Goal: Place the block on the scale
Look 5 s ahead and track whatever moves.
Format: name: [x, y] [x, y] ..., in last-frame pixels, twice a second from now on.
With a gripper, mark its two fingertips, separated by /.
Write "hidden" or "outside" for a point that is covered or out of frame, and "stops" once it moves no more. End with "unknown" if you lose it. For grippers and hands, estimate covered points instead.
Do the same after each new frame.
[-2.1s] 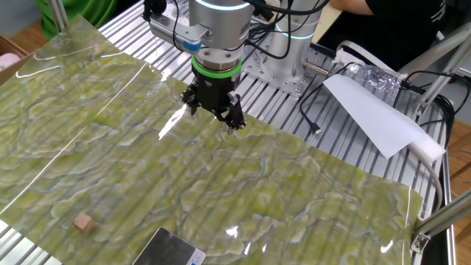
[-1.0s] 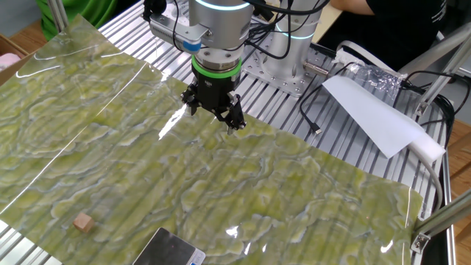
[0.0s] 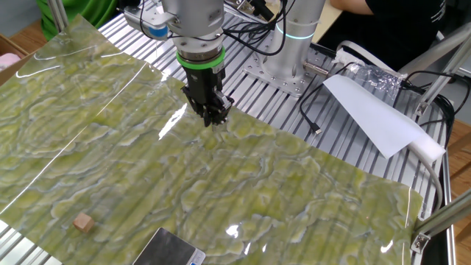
gripper: [216, 130]/[207, 125] [212, 127]/[212, 127] [212, 127]/[212, 127] [212, 125]/[212, 125] [209, 124]/[209, 124] [197, 126]/[197, 126] [192, 129]/[192, 129] [182, 137]/[182, 137] [171, 142]/[171, 142] [167, 149]/[167, 149] [167, 152]/[167, 152]

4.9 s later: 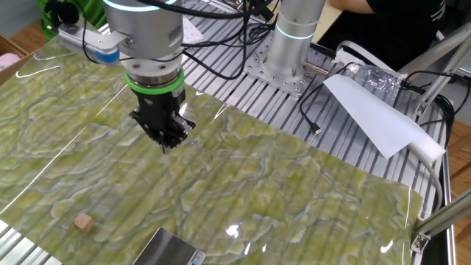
gripper: [166, 152]/[166, 152] [168, 158]/[168, 158] [170, 160]/[170, 160] [171, 168]/[171, 168] [173, 175]/[173, 175] [176, 180]/[176, 180] [177, 184]/[177, 184] stops

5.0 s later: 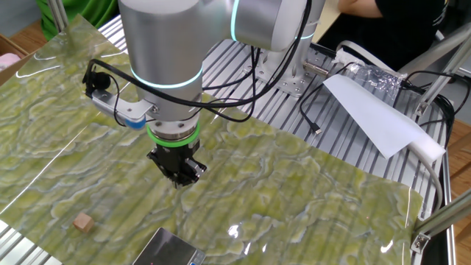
gripper: [178, 187]/[178, 187] [179, 186]/[179, 186] [178, 187]/[178, 187] [178, 188]/[178, 188] [178, 187]/[178, 187] [179, 185]/[179, 185] [178, 187]/[178, 187] [178, 187]/[178, 187] [172, 188]/[172, 188] [152, 194]/[152, 194] [143, 195]/[143, 195]

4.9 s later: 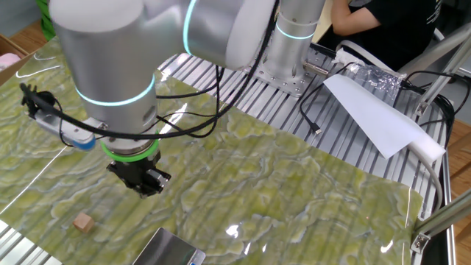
gripper: [144, 195]/[144, 195] [135, 198]/[135, 198] [125, 203]/[125, 203] [116, 201]/[116, 201] [106, 204]/[106, 204] [95, 211]/[95, 211] [85, 209]/[85, 209] [84, 212]/[84, 212] stops

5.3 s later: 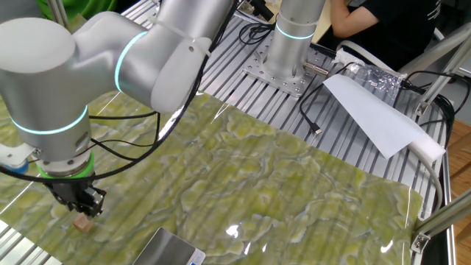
small wooden block: [84, 222] [84, 222] [84, 222] [84, 222] [84, 222] [84, 223] [84, 224] [83, 223] [82, 219] [80, 213] [80, 209]
gripper: [88, 215]/[75, 208] [88, 220]/[73, 213] [90, 218]/[75, 212] [90, 221]/[76, 214] [92, 222]/[77, 215] [92, 224]/[78, 217] [91, 223]/[79, 218] [90, 222]/[79, 218] [88, 220]/[78, 215] [86, 214]/[75, 209] [87, 206]/[77, 202]

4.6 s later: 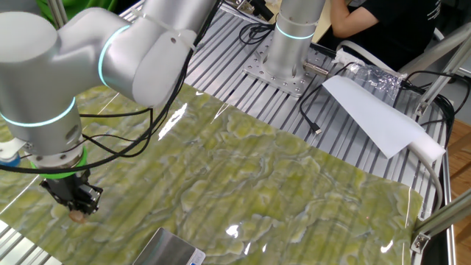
small wooden block: [80, 213] [81, 208] [82, 210] [94, 210] [104, 211] [117, 213] [130, 215] [140, 216] [151, 220] [158, 230] [161, 239]
gripper: [86, 214]/[75, 209] [87, 206]/[77, 201] [88, 209]/[77, 205] [99, 209]/[88, 205] [109, 208]/[99, 204] [120, 213]/[109, 208] [135, 215]/[125, 209] [146, 215]/[136, 209] [155, 218]/[145, 212] [163, 227]/[153, 221] [167, 236]/[157, 229]

